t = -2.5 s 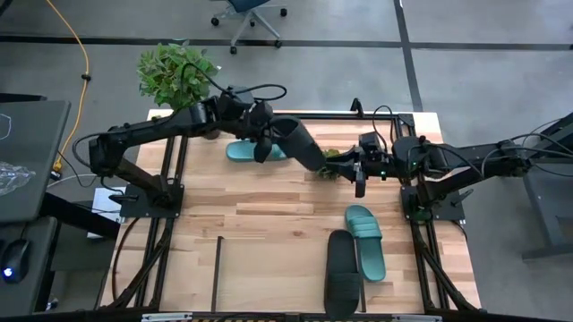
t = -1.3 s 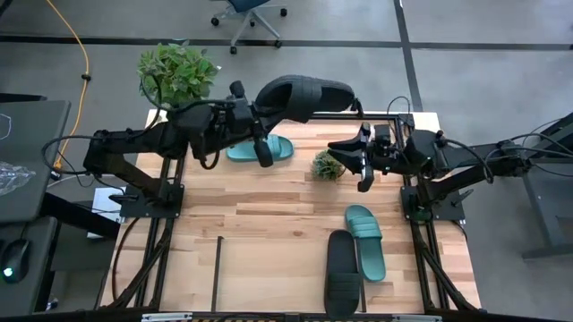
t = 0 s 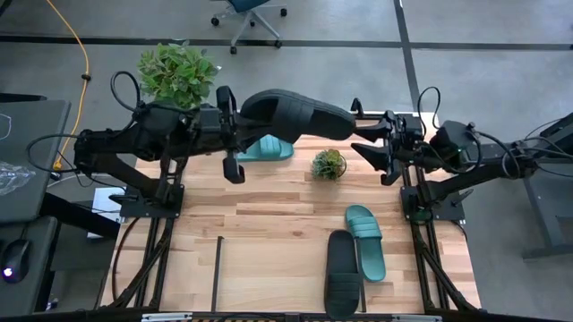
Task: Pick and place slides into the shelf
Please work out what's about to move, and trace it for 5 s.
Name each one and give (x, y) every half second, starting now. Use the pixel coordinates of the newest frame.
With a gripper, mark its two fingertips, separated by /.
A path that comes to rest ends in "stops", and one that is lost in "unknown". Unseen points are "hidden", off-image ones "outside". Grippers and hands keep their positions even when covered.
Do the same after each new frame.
black slide sandal: (298, 115) (300, 115) (302, 118) (303, 120) (303, 120) (305, 120) (329, 117) (324, 141) (314, 174) (313, 193) (312, 207)
robot's left gripper: (275, 124)/(275, 124) (277, 127)/(277, 127) (280, 133)/(280, 133) (280, 133)/(280, 133) (281, 134)/(281, 134) (283, 134)/(283, 135) (274, 128)/(275, 135) (249, 116)/(250, 121) (247, 121)/(248, 126) (247, 128)/(247, 133) (246, 130)/(247, 135)
robot's right gripper: (351, 144)/(351, 130) (348, 139)/(349, 125) (349, 130)/(352, 117) (349, 132)/(351, 121) (349, 131)/(350, 127) (352, 129)/(352, 125) (373, 121)/(374, 119) (370, 135)/(371, 133) (351, 155)/(351, 154) (342, 164)/(342, 164) (334, 174)/(333, 174)

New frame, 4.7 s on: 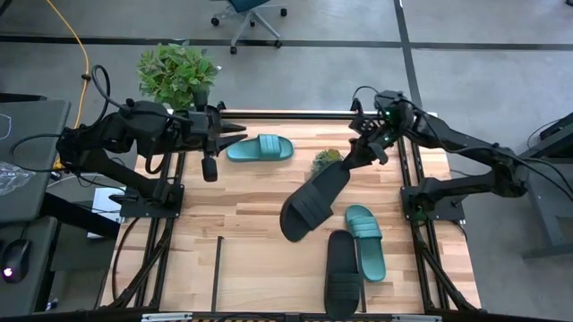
black slide sandal: (314, 201) (311, 211) (315, 226) (312, 238) (309, 247) (306, 256) (307, 263) (308, 267) (308, 271) stops
robot's right gripper: (340, 169)/(340, 169) (331, 176)/(331, 176) (326, 185)/(325, 185) (319, 199)/(318, 198) (313, 207)/(312, 206) (309, 217)/(308, 216) (310, 223)/(309, 222) (309, 229)/(309, 228) (309, 231)/(309, 230) (308, 234)/(307, 233) (304, 233)/(304, 232)

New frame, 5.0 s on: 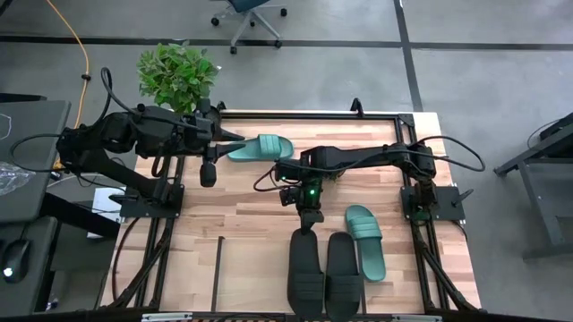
robot's right gripper: (304, 233)/(304, 232) (309, 236)/(309, 235) (315, 236)/(315, 235) (315, 236)/(315, 234) (315, 233)/(314, 229) (314, 234)/(314, 229) (316, 235)/(316, 231) (314, 229)/(314, 225) (312, 229)/(312, 225) (308, 223)/(308, 218) (308, 226)/(308, 223)

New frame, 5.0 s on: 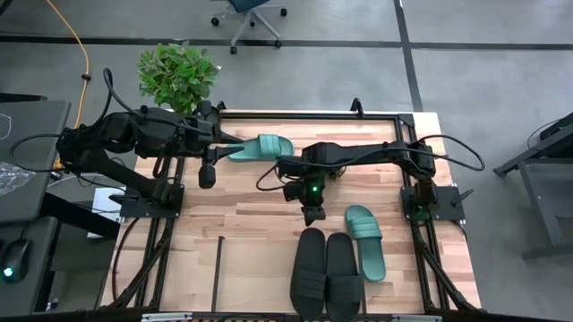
robot's right gripper: (308, 226)/(308, 223) (313, 231)/(313, 228) (306, 220)/(306, 217) (317, 193)/(317, 190) (346, 174)/(348, 170) (368, 206)/(370, 203) (369, 217)/(370, 214) (362, 208)/(363, 206) (362, 216)/(364, 213) (361, 218)/(363, 214) (363, 223)/(364, 219)

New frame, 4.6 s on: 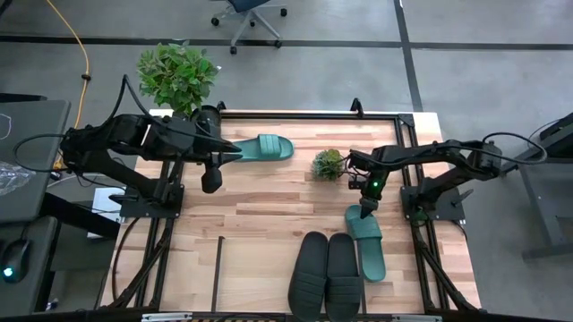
teal slide sandal: (366, 242) (366, 242) (366, 243) (366, 244) (367, 239) (364, 213) (358, 177) (346, 157) (324, 172) (301, 196) (286, 224)
robot's right gripper: (361, 218)/(363, 215) (363, 224)/(364, 220) (363, 225)/(364, 222) (363, 224)/(363, 224) (368, 224)/(368, 224) (362, 202)/(362, 202) (361, 174)/(361, 174) (355, 153)/(355, 153) (337, 161)/(337, 161) (313, 178)/(313, 178) (295, 202)/(295, 202)

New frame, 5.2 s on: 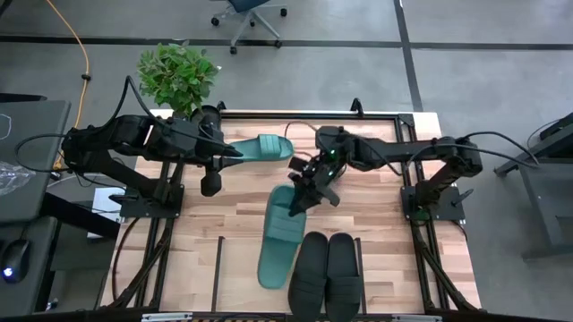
teal slide sandal: (282, 236) (276, 256) (277, 262) (277, 269) stops
robot's right gripper: (290, 215)/(290, 215) (282, 235)/(282, 235) (280, 243)/(280, 243) (280, 248)/(280, 248) (281, 248)/(281, 248) (282, 247)/(282, 247) (284, 250)/(284, 250) (283, 249)/(283, 249) (283, 245)/(282, 243) (283, 240)/(282, 237) (283, 234)/(282, 232)

